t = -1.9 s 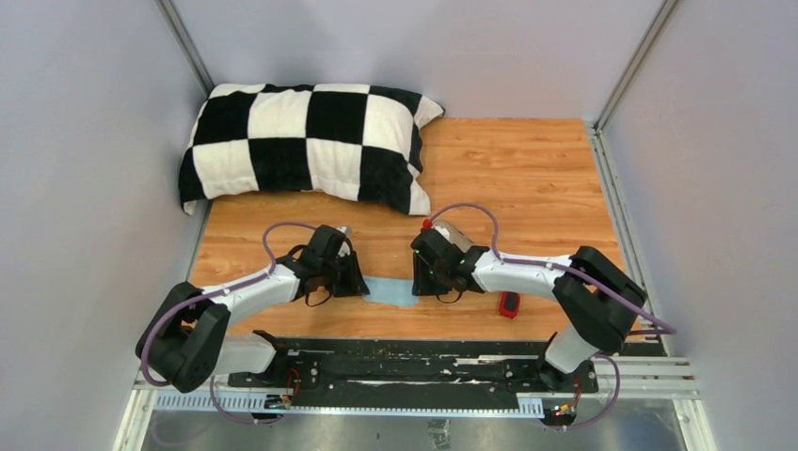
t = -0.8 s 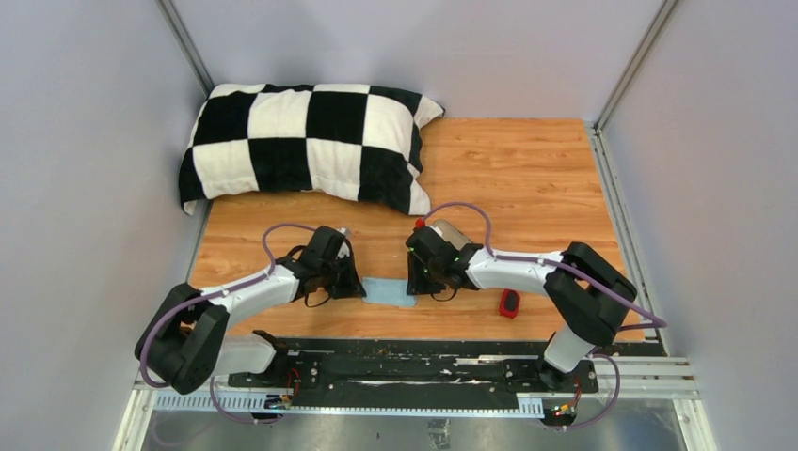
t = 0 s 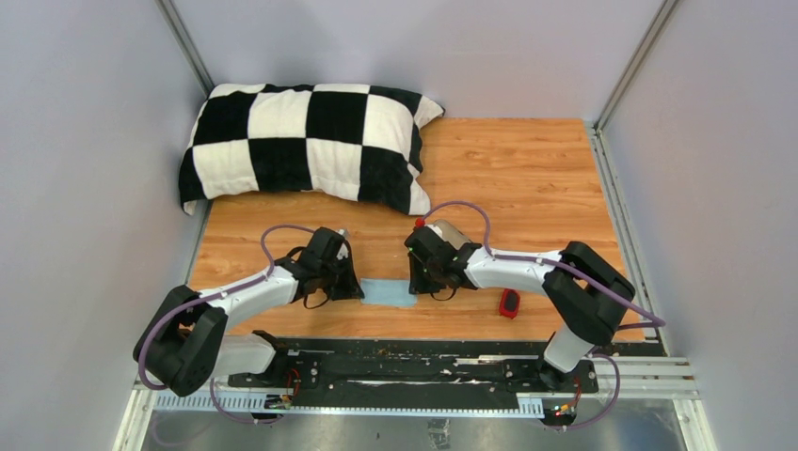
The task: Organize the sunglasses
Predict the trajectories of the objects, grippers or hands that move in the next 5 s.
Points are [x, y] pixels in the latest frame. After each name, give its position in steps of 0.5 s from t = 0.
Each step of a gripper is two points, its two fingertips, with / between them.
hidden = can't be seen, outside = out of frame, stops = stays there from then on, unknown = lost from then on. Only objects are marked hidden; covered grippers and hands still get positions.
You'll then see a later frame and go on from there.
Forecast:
light blue cloth: [389, 292] [390, 288] [391, 284] [395, 279] [416, 270] [437, 261] [448, 257] [442, 267] [439, 268] [435, 266] [431, 263]
plaid glasses case: [450, 244] [450, 244] [450, 244] [450, 244] [450, 244] [450, 244] [449, 246] [443, 254] [439, 257] [436, 255] [432, 253]
robot's left gripper: [363, 295]/[363, 295] [363, 295]/[363, 295] [364, 290]/[364, 289] [371, 273]/[371, 273] [412, 235]/[412, 235] [438, 232]/[438, 232] [432, 239]/[432, 239] [420, 257]/[420, 257] [416, 262]/[416, 262] [411, 256]/[411, 256] [407, 254]/[407, 254]
robot's right gripper: [410, 291]/[415, 291] [409, 292]/[410, 292] [411, 292]/[411, 292] [416, 278]/[416, 278] [444, 254]/[444, 254] [470, 260]/[470, 260] [469, 267]/[469, 267] [462, 274]/[462, 274] [462, 276]/[462, 276] [459, 268]/[459, 268] [456, 268]/[456, 268]

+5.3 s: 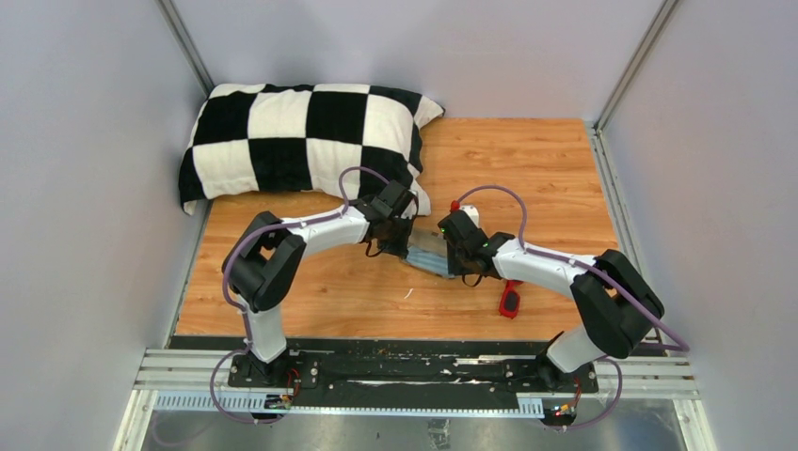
plaid glasses case: [430, 252] [430, 252] [427, 254] [423, 254] [426, 247] [425, 242] [423, 240] stops
robot's left gripper: [405, 255]/[405, 255] [403, 255]/[403, 255] [398, 254]/[406, 255] [391, 256]/[400, 257] [392, 255]/[401, 256] [399, 259]/[407, 260] [400, 260]/[408, 261] [399, 260]/[409, 261] [396, 249]/[417, 254] [390, 222]/[414, 229] [393, 237]/[415, 242]
robot's right gripper: [455, 266]/[455, 266] [454, 266]/[454, 266] [452, 267]/[454, 267] [452, 266]/[459, 265] [466, 253]/[480, 253] [503, 276]/[528, 283] [506, 283]/[517, 286] [508, 282]/[514, 283] [510, 276]/[510, 276] [506, 276]/[513, 278] [502, 274]/[517, 279]

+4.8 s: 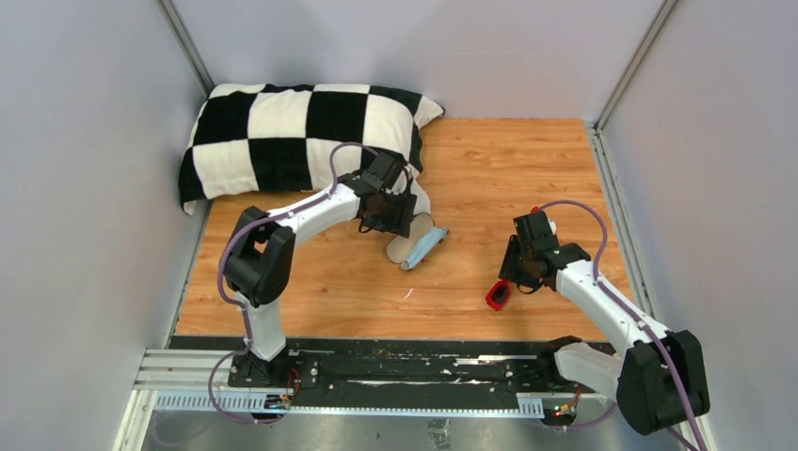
red sunglasses: [506, 284] [506, 284] [506, 284] [506, 284] [504, 283] [501, 280] [479, 267] [451, 253] [436, 248] stops
robot's left gripper: [386, 230]/[409, 235] [399, 253]/[421, 258] [398, 248]/[420, 252] [396, 250]/[419, 254] [395, 251]/[417, 255] [391, 242]/[414, 246] [374, 243]/[398, 244] [371, 245]/[394, 245] [368, 246]/[392, 245] [371, 246]/[395, 245] [377, 244]/[400, 243]
robot's right gripper: [502, 275]/[516, 280] [503, 272]/[518, 278] [503, 270]/[521, 279] [499, 279]/[517, 290] [498, 277]/[508, 283] [494, 275]/[504, 281] [471, 259]/[481, 263] [440, 248]/[451, 251] [425, 245]/[436, 246] [421, 249]/[432, 251] [427, 251]/[438, 253]

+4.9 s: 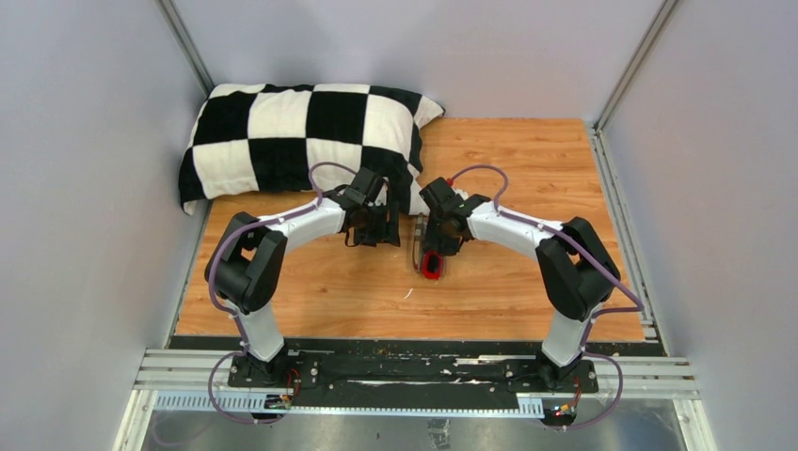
robot's right gripper: [427, 251]/[438, 254] [425, 246]/[436, 248] [424, 246]/[435, 247] [424, 247]/[435, 247] [426, 250]/[437, 250] [424, 251]/[437, 251] [422, 252]/[438, 252] [422, 246]/[439, 247] [448, 254]/[458, 255] [443, 249]/[448, 251] [443, 250]/[446, 251]

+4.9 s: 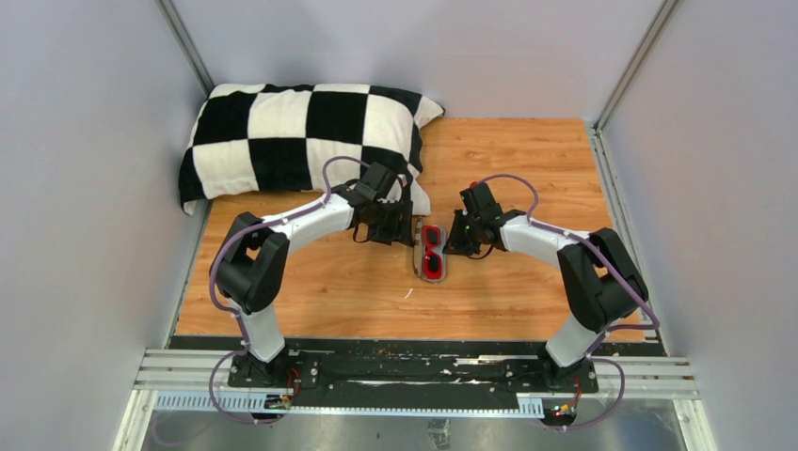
plaid glasses case: [430, 252] [431, 253] [432, 253] [433, 253] [433, 253] [434, 252] [434, 253] [437, 253] [444, 254] [450, 255] [455, 252]
robot's left gripper: [392, 243]/[413, 244] [391, 236]/[413, 237] [397, 241]/[416, 241] [408, 242]/[422, 242] [416, 244]/[422, 244] [425, 245]/[431, 245] [433, 247]/[439, 247] [434, 250]/[439, 250] [431, 252]/[437, 252] [435, 252]/[442, 253] [396, 243]/[404, 243]
robot's right gripper: [444, 250]/[446, 251] [443, 252]/[446, 253] [445, 255]/[445, 255] [445, 255]/[445, 255] [445, 255]/[445, 255] [446, 255]/[446, 255] [446, 255]/[446, 256] [444, 252]/[449, 254] [448, 242]/[458, 245] [443, 249]/[463, 252] [445, 257]/[452, 258]

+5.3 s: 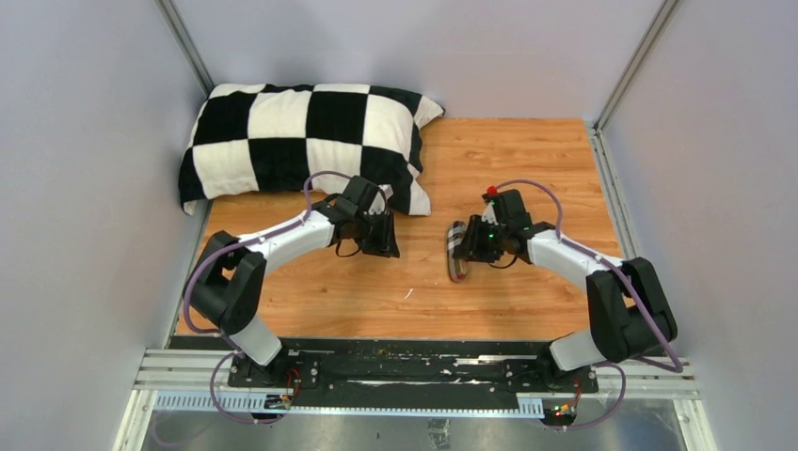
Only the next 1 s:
plaid glasses case: [458, 250] [487, 215] [513, 211]
robot's left gripper: [391, 255]/[399, 254] [387, 246]/[396, 246] [375, 241]/[392, 242]
robot's right gripper: [456, 256]/[464, 257] [485, 218]/[491, 223] [522, 187]/[545, 208]

